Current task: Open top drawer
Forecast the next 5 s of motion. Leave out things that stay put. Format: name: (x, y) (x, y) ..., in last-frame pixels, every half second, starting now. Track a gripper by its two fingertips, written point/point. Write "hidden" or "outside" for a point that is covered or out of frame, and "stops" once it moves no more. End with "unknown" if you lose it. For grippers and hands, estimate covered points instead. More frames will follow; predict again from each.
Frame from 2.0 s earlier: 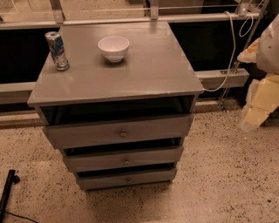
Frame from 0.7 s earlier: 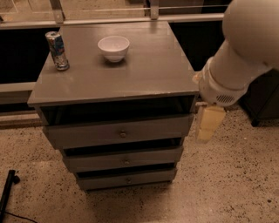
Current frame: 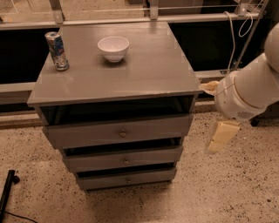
robot gripper with yellow fingers: (199, 87)/(210, 152) (183, 100)/(192, 160) (171, 106)/(179, 163) (162, 109)/(170, 162) (153, 112)/(160, 162) (151, 111)/(158, 161) (149, 111)/(157, 160) (147, 113)/(156, 159) (147, 114)/(155, 154) (147, 115)/(154, 147) (148, 115)/(152, 137)

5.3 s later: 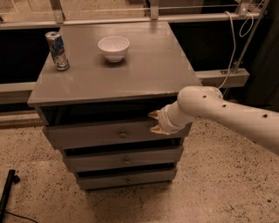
gray wooden drawer: (119, 124) (119, 124) (119, 124) (119, 124) (119, 124) (119, 124) (119, 127) (119, 128) (119, 130) stops
robot gripper with yellow fingers: (148, 115)/(150, 130) (148, 115)/(154, 141) (149, 116)/(159, 151) (151, 113)/(161, 153) (153, 110)/(163, 154) (152, 114)/(158, 144) (152, 119)/(154, 132) (153, 114)/(160, 144) (153, 109)/(165, 157) (155, 117)/(168, 160) (156, 123)/(166, 155)

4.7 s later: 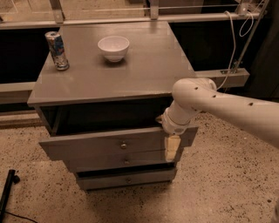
gray wooden drawer: (119, 130) (119, 131) (119, 133) (119, 134) (119, 134) (119, 134) (119, 134) (119, 134) (120, 137) (120, 142) (120, 143)
robot gripper with yellow fingers: (156, 119)/(170, 161) (156, 124)/(164, 152) (156, 129)/(162, 147) (155, 130)/(163, 146) (152, 124)/(166, 150) (149, 119)/(169, 153) (146, 117)/(170, 153) (152, 128)/(167, 152) (157, 137)/(166, 150) (159, 138)/(163, 143) (155, 135)/(157, 138)

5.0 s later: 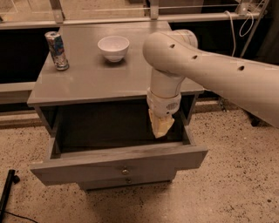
gray wooden drawer: (120, 143) (120, 143) (120, 143) (120, 143) (120, 143) (120, 143) (120, 143) (120, 143) (121, 146) (121, 149) (121, 151)
robot gripper with yellow fingers: (155, 135)/(157, 138) (158, 134)/(160, 137) (158, 131)/(160, 134) (157, 131)/(159, 133) (156, 134)/(157, 137) (154, 138)/(156, 140) (147, 141)/(150, 144) (144, 145)/(147, 148) (141, 150)/(144, 153) (142, 155)/(145, 158) (142, 158)/(145, 162)

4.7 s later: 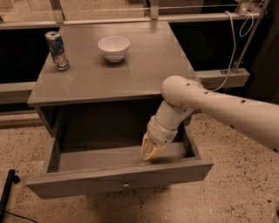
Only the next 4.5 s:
robot gripper with yellow fingers: (142, 156)/(145, 160) (142, 159)/(145, 163) (141, 162)/(144, 166) (141, 165)/(144, 168) (141, 167)/(144, 170) (141, 167)/(144, 171) (147, 158)/(149, 162) (151, 149)/(154, 154) (150, 148)/(154, 155) (149, 147)/(154, 156)

